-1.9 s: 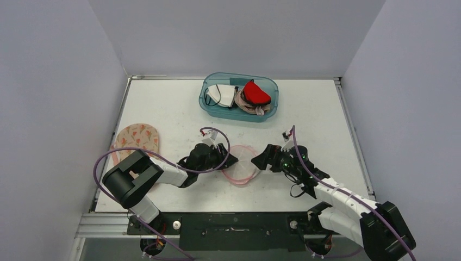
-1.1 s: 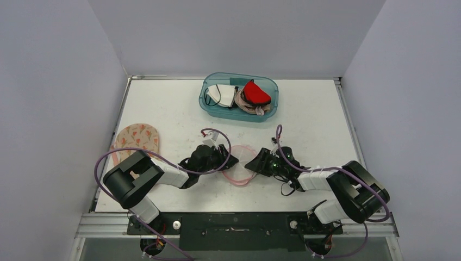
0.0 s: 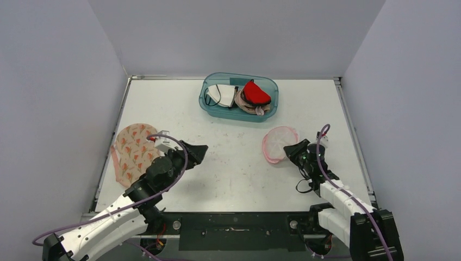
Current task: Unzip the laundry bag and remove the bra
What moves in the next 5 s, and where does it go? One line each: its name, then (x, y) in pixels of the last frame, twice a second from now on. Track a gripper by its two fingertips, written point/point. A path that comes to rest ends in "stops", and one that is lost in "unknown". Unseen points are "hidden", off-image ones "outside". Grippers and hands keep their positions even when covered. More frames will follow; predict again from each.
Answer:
round white mesh bag with pink trim: (280, 144) (299, 126) (302, 114) stops
beige laundry bag with orange pattern: (137, 155) (137, 155) (137, 155) (137, 155) (137, 155) (138, 157) (138, 156) (148, 146) (188, 147) (212, 157) (216, 154)
robot's left gripper: (197, 149)/(206, 146) (192, 157)/(202, 153) (188, 158)/(198, 154) (181, 160)/(193, 154) (155, 158)/(170, 144) (128, 181)/(133, 161) (144, 186)/(146, 173) (153, 174)/(153, 173) (186, 175)/(187, 174) (203, 187)/(204, 186) (195, 168)/(209, 162)
robot's right gripper: (285, 148)/(287, 149) (304, 133)/(305, 135) (306, 115)/(312, 127) (300, 104)/(313, 119) (229, 151)/(247, 146) (226, 182)/(241, 171) (226, 177)/(242, 166) (230, 175)/(247, 165) (238, 173)/(256, 163) (240, 172)/(259, 165) (238, 176)/(257, 168)

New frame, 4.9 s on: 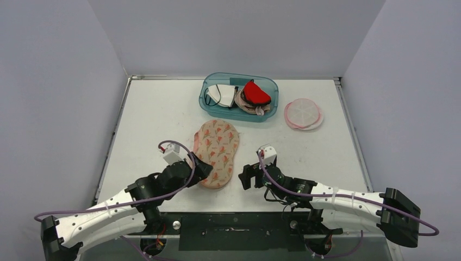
beige laundry bag with orange pattern: (216, 154) (215, 154) (218, 154) (229, 154) (234, 151) (233, 151) (225, 152) (224, 152) (223, 151) (215, 150) (210, 149)
robot's left gripper: (197, 173)/(211, 167) (175, 161)/(191, 153) (193, 167)/(207, 162) (220, 175)/(234, 175) (224, 167)/(239, 166) (199, 166)/(213, 161) (192, 170)/(206, 166) (184, 165)/(198, 160) (189, 167)/(203, 162) (186, 168)/(200, 164) (192, 166)/(205, 162)
robot's right gripper: (239, 175)/(258, 168) (239, 178)/(256, 170) (242, 177)/(259, 170) (251, 174)/(268, 171) (255, 172)/(274, 171) (262, 151)/(276, 153) (239, 170)/(249, 169) (230, 161)/(244, 157) (239, 159)/(254, 158) (207, 179)/(220, 175) (233, 136)/(248, 135)

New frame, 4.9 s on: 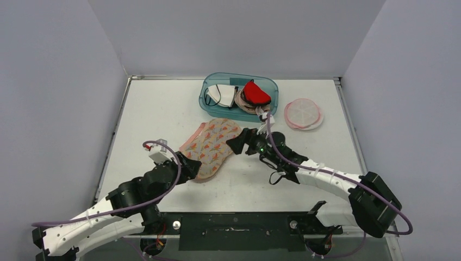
beige laundry bag with orange pattern: (210, 149) (212, 149) (214, 148) (217, 155) (219, 159) (222, 157) stops
robot's left gripper: (188, 166)/(200, 162) (203, 167)/(214, 163) (194, 170)/(204, 165) (188, 164)/(200, 157) (193, 157)/(207, 153) (198, 152)/(212, 149) (196, 154)/(211, 149) (208, 181)/(219, 172) (215, 180)/(221, 167) (217, 172)/(218, 160) (220, 164)/(220, 163)
robot's right gripper: (227, 142)/(242, 139) (241, 138)/(256, 140) (230, 127)/(243, 128) (239, 146)/(247, 147) (241, 163)/(255, 163) (239, 164)/(248, 166) (242, 174)/(243, 175) (239, 171)/(239, 172) (239, 167)/(239, 168) (238, 169)/(238, 170) (238, 169)/(240, 174)

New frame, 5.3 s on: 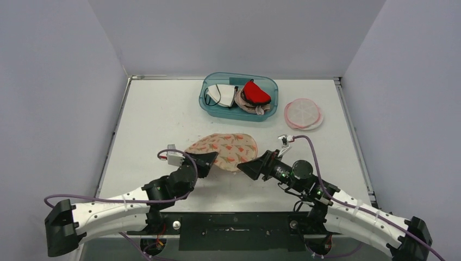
beige laundry bag with orange pattern: (221, 152) (190, 132) (187, 131) (195, 133) (197, 133) (200, 134) (202, 135) (202, 135) (205, 138) (210, 143) (226, 150)
robot's left gripper: (215, 153)/(216, 152) (196, 133)/(197, 132) (194, 132)/(195, 131) (201, 132)/(202, 131) (202, 131)/(203, 130) (202, 134)/(203, 132) (204, 136)/(204, 135) (204, 136)/(205, 134) (206, 136)/(206, 135) (211, 145)/(212, 144) (222, 152)/(225, 151)
robot's right gripper: (238, 165)/(248, 163) (245, 167)/(258, 159) (229, 171)/(238, 161) (219, 165)/(227, 156) (220, 159)/(227, 152) (222, 156)/(229, 148) (227, 150)/(233, 144) (228, 149)/(231, 146) (231, 150)/(232, 149) (241, 156)/(243, 155) (248, 177)/(250, 176)

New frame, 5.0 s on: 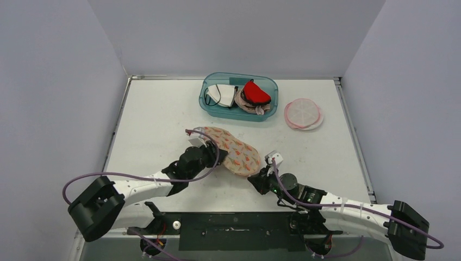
beige laundry bag with orange pattern: (228, 151) (228, 152) (226, 153) (223, 154) (229, 153) (236, 153) (244, 152) (241, 153) stops
robot's left gripper: (222, 152)/(227, 152) (215, 167)/(227, 159) (218, 187)/(228, 175) (223, 181)/(226, 177) (224, 177)/(225, 176) (226, 173)/(227, 173) (223, 171)/(231, 170) (216, 192)/(228, 184) (213, 184)/(218, 177) (213, 178)/(214, 177) (212, 173)/(213, 172)
robot's right gripper: (248, 178)/(250, 177) (246, 182)/(247, 181) (236, 183)/(238, 182) (229, 187)/(230, 185) (236, 185)/(237, 183) (245, 185)/(246, 184) (244, 185)/(245, 184) (230, 185)/(232, 184) (220, 188)/(221, 187) (223, 186)/(224, 185) (234, 183)/(236, 181)

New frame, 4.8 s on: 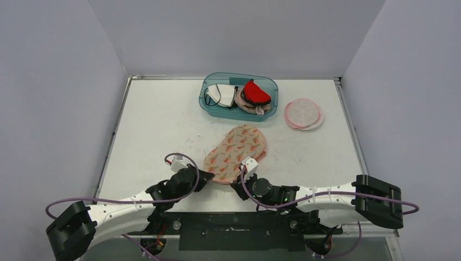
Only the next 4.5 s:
beige laundry bag with orange pattern: (236, 155) (243, 154) (245, 157) (243, 159) (240, 164) (241, 164) (238, 164) (240, 167) (237, 167) (235, 167)
robot's left gripper: (212, 175)/(213, 174) (213, 167)/(214, 167) (209, 168)/(222, 161) (213, 188)/(225, 181) (214, 179)/(218, 176) (213, 173)/(214, 172) (208, 169)/(208, 168) (199, 172)/(210, 161) (211, 188)/(224, 178) (217, 179)/(226, 169)
robot's right gripper: (231, 184)/(233, 183) (239, 182)/(241, 181) (241, 185)/(242, 183) (229, 186)/(230, 185) (222, 187)/(223, 185) (227, 184)/(228, 182) (237, 182)/(239, 181) (242, 184)/(244, 183) (237, 187)/(238, 186) (230, 187)/(231, 186)

